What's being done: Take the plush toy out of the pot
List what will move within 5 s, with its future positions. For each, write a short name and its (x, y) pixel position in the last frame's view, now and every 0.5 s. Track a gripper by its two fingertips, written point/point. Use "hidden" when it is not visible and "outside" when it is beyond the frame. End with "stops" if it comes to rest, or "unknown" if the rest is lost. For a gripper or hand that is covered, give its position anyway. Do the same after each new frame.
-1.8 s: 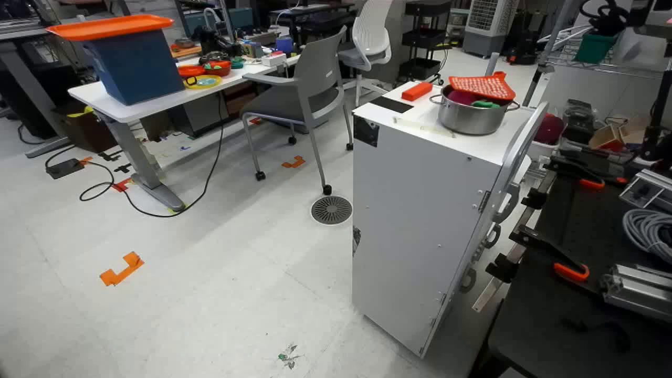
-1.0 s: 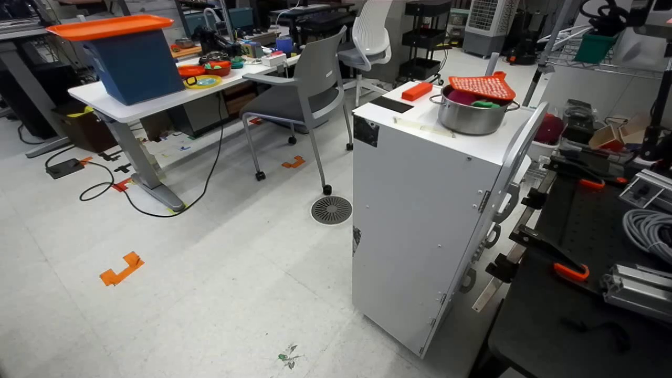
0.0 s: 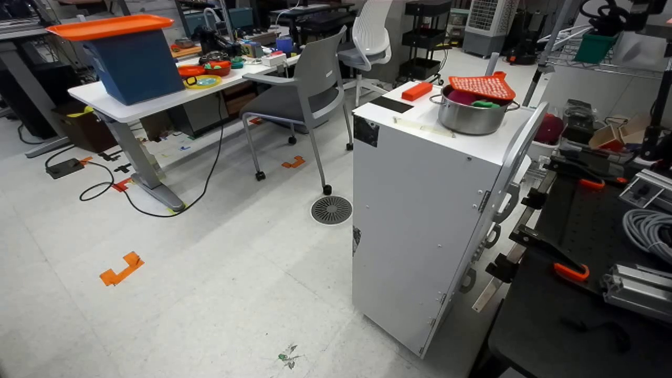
gripper: (653, 13)/(634, 29) (618, 5)/(603, 21) (570, 19)/(555, 36) (547, 49)/(536, 69) (539, 45)/(532, 62) (564, 0)/(564, 12) (565, 4)/(565, 16) (561, 2)/(558, 13) (551, 9)/(539, 20) (529, 44)/(525, 59) (517, 58)/(517, 75)

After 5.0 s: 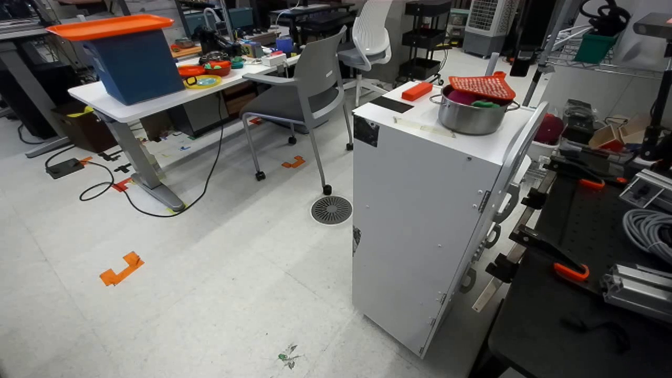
orange plastic basket: (481, 86) (481, 86) (481, 86) (481, 86) (478, 85) (475, 83) (471, 78) (468, 72) (465, 79) (465, 81) (466, 85)
gripper: (517, 58)/(517, 75) (506, 65)/(508, 84) (499, 73)/(504, 94) (497, 77)/(504, 99) (496, 82)/(504, 102) (495, 93)/(499, 101) (495, 99)/(498, 105) (492, 94)/(498, 107) (490, 85)/(501, 106) (490, 85)/(501, 106) (486, 73)/(500, 94)

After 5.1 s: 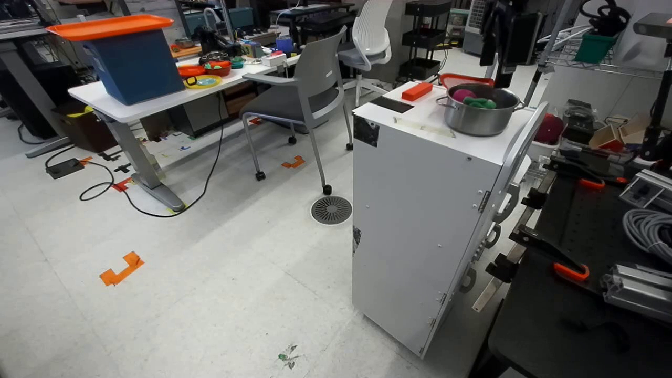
gripper: (486, 65)/(500, 86) (484, 61)/(502, 80) (480, 64)/(504, 83) (472, 67)/(497, 87) (463, 78)/(487, 99) (455, 83)/(480, 104) (454, 83)/(479, 104) stops

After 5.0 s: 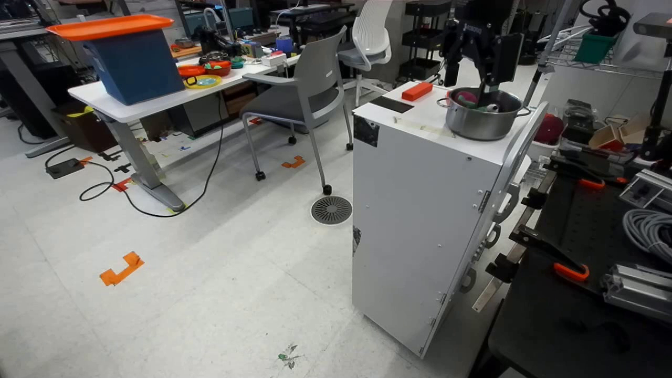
gripper: (451, 86)/(480, 105) (454, 81)/(485, 98) (463, 78)/(494, 94) (479, 90)/(514, 103) (480, 90)/(515, 103) (476, 87)/(510, 100) (473, 94)/(505, 108) (455, 88)/(485, 104) (452, 89)/(483, 106) (451, 90)/(484, 106) (455, 91)/(489, 107)

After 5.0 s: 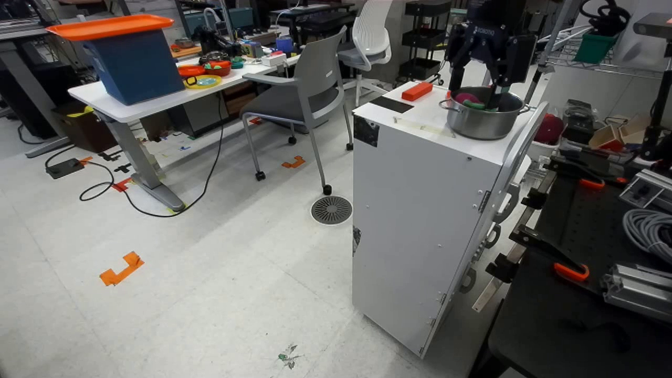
gripper: (455, 91)/(489, 107) (462, 88)/(497, 104) (471, 95)/(507, 109) (467, 92)/(503, 105) (463, 95)/(497, 108) (462, 98)/(494, 111) (462, 100)/(484, 109) (459, 96)/(492, 109) (459, 98)/(492, 110) (459, 98)/(493, 110) (464, 97)/(502, 107)

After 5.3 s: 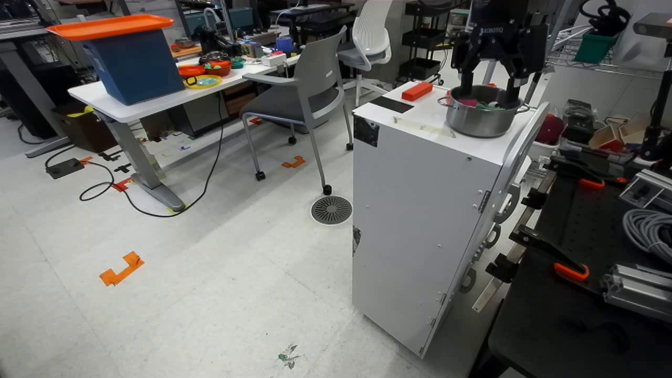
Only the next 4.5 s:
gripper: (467, 95)/(509, 103) (466, 92)/(509, 99) (468, 91)/(511, 98) (469, 94)/(512, 100) (469, 95)/(512, 101) (475, 101)/(503, 105) (481, 104)/(495, 106) (488, 105)/(488, 105) (487, 103)/(488, 103) (489, 92)/(490, 92)

